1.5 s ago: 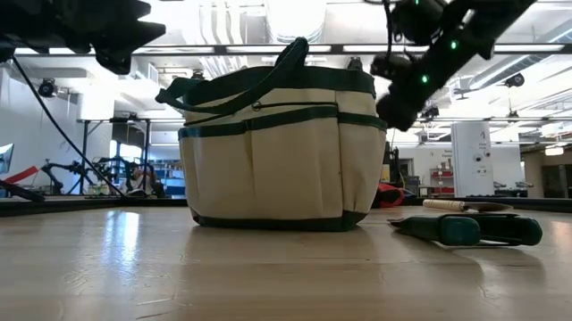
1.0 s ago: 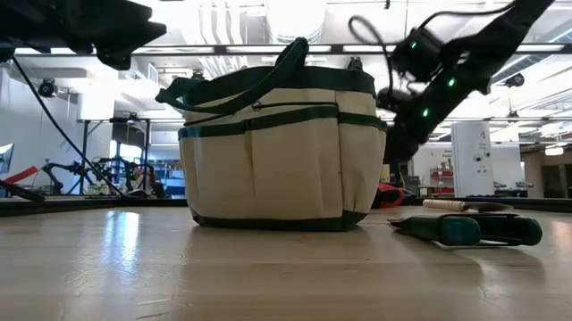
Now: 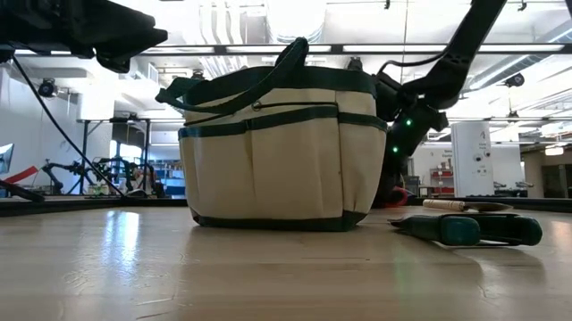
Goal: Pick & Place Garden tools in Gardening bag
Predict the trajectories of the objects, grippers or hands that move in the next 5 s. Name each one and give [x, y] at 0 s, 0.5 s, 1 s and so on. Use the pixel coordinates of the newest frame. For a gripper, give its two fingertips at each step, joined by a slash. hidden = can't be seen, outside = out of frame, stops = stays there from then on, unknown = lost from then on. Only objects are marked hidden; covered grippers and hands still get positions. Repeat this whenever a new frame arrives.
red and black gardening glove: [380, 196] [379, 183] [377, 170] [377, 152] [379, 112] [376, 68] [350, 25] [310, 13] [304, 24] [314, 40] [327, 56]
robot's right gripper: [368, 190]/[372, 183] [378, 195]/[379, 194] [366, 175]/[366, 174] [374, 124]/[374, 124] [376, 83]/[376, 83] [374, 63]/[374, 63] outside outside outside outside [322, 31]/[322, 31]

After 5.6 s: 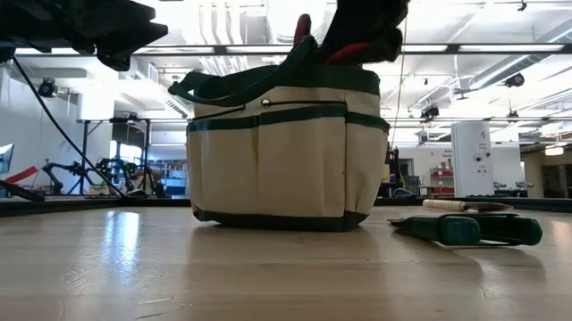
red and black gardening glove: [333, 73] [335, 82] [325, 78] [320, 82] stops
robot's right gripper: [320, 67]/[320, 67] [317, 81]/[317, 81] [310, 64]/[314, 72] [318, 32]/[323, 44] [388, 20]/[393, 23] [418, 44]/[425, 44] [430, 104]/[437, 106] [429, 141]/[437, 142] [427, 171]/[435, 171] [426, 193]/[434, 192] [426, 210]/[435, 209]

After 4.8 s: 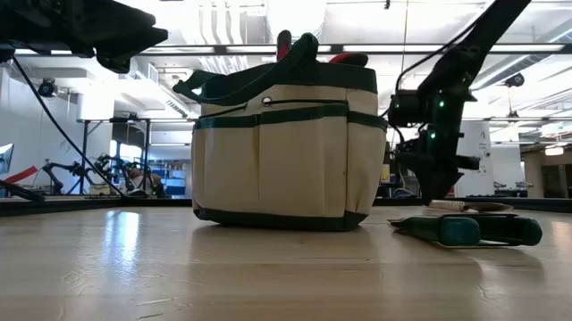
wooden-handled trowel: [467, 206] [466, 199] [464, 192] [440, 143] [410, 82] [386, 35] [364, 16] [327, 9] [287, 3] stops
robot's left gripper: [168, 33]/[157, 19] [168, 33]/[157, 19] [168, 33]/[157, 19] [168, 33]/[157, 19] [168, 33]/[157, 19] [168, 33]/[157, 19] [168, 32]/[157, 17] [169, 26]/[159, 11] outside outside outside
robot's right gripper: [425, 204]/[434, 204] [428, 207]/[431, 206] [420, 198]/[423, 198] [385, 125]/[387, 126] [377, 43]/[378, 46] outside outside outside outside stops

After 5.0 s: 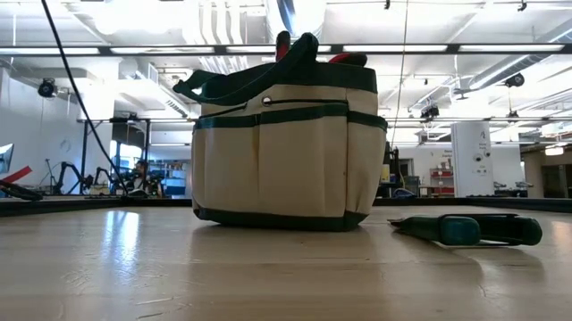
wooden-handled trowel: [285, 4] [286, 4] [285, 4] [284, 4] [250, 6] [212, 8] [193, 17] [192, 33] [191, 49] [195, 58] [200, 66]
robot's left gripper: outside outside outside outside outside outside outside outside [204, 6]/[197, 0] [210, 18]/[203, 12] [217, 38]/[210, 32]

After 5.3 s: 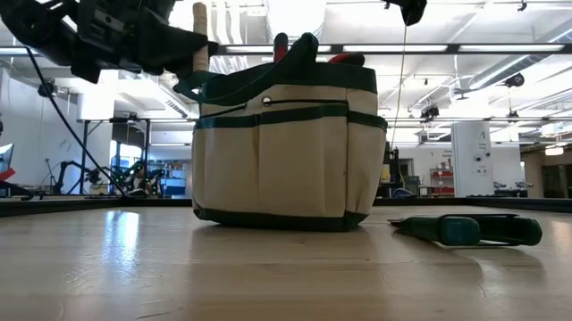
red and black gardening glove: [317, 83] [315, 85] [311, 90] [310, 91] [309, 92] stops
wooden-handled trowel: [203, 70] [209, 91] [213, 111] [214, 115] [213, 123] [213, 130] stops
robot's left gripper: [216, 46]/[209, 41] [224, 66]/[217, 62] [227, 87]/[220, 83] [226, 89]/[219, 85] [226, 95]/[219, 93] [226, 106]/[219, 104] [231, 110]/[216, 101] [225, 107]/[209, 96] [203, 103]/[185, 90] [183, 82]/[165, 70] [177, 67]/[159, 54]
robot's right gripper: outside outside outside outside outside outside outside outside outside outside/[357, 0] outside

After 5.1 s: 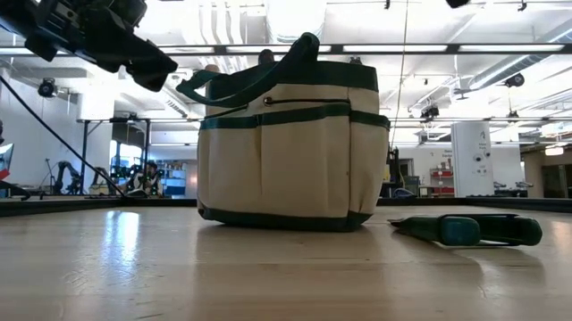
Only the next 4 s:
robot's right gripper: outside outside outside/[435, 15] [449, 85]/[487, 104] [444, 146]/[488, 157] [492, 187]/[548, 199] [472, 199]/[515, 205] [437, 217]/[469, 217] [441, 234]/[460, 235]

